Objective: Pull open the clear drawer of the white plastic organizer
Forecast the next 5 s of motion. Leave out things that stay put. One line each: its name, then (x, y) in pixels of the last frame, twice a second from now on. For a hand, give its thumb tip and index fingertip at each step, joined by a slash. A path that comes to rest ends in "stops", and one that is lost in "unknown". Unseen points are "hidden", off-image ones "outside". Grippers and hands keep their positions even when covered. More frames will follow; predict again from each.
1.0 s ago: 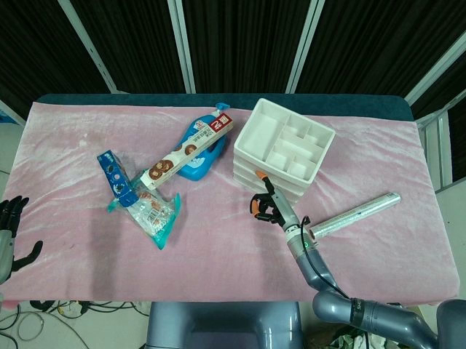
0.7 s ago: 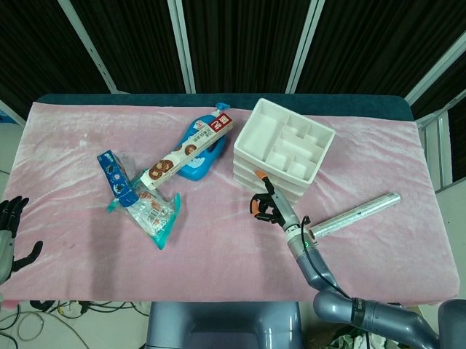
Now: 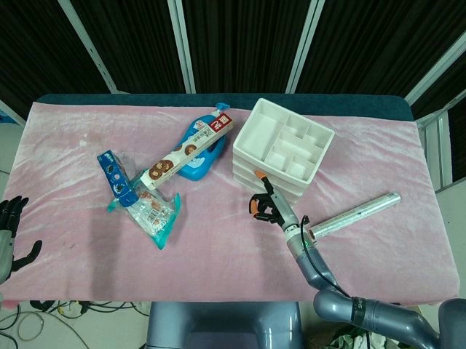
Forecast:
clear plastic drawer: (279, 156) (277, 158) (272, 165) (267, 172) (264, 178) (261, 185) stops
right hand: (253, 201)/(256, 172) (251, 204)/(253, 175) (247, 212)/(247, 182) (243, 220)/(242, 188) (242, 227)/(240, 195) (240, 235)/(236, 203) (242, 238)/(238, 207) (250, 253)/(245, 222) (295, 255)/(293, 224) (365, 246)/(373, 205) (391, 241)/(398, 193)

